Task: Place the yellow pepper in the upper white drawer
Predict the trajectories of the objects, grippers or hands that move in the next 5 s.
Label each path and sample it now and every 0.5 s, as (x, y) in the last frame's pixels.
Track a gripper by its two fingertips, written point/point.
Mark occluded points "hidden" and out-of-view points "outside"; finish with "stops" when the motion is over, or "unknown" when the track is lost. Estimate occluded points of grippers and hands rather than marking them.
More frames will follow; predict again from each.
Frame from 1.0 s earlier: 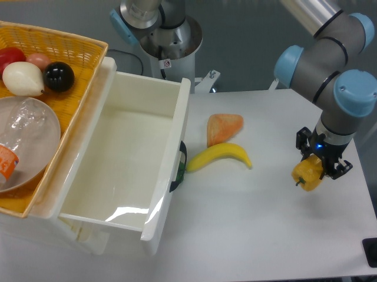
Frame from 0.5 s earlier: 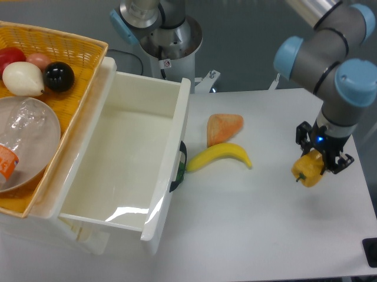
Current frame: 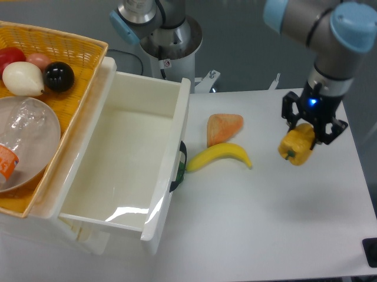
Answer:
yellow bell pepper: (297, 145) (256, 139) (216, 134) (180, 134) (147, 136) (136, 144) (130, 149) (128, 151) (130, 156) (133, 164) (134, 170)
gripper: (305, 142)/(294, 135) (272, 133)/(259, 127) (227, 131)/(214, 125) (183, 133)/(170, 126) (155, 135)/(143, 127) (145, 143)/(133, 136) (139, 149)/(127, 141) (139, 151)/(125, 141) (142, 155)/(123, 141) (141, 158)/(120, 142) (142, 160)/(119, 143)

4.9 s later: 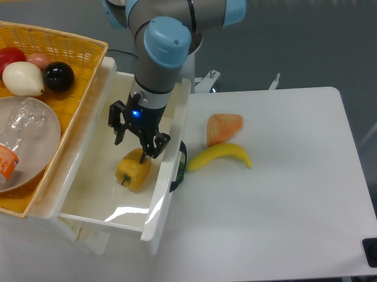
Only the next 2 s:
gripper: (142, 160)/(119, 143) (148, 160)/(123, 143) (181, 161)/(153, 145) (246, 178)/(207, 162) (288, 180)/(253, 164)

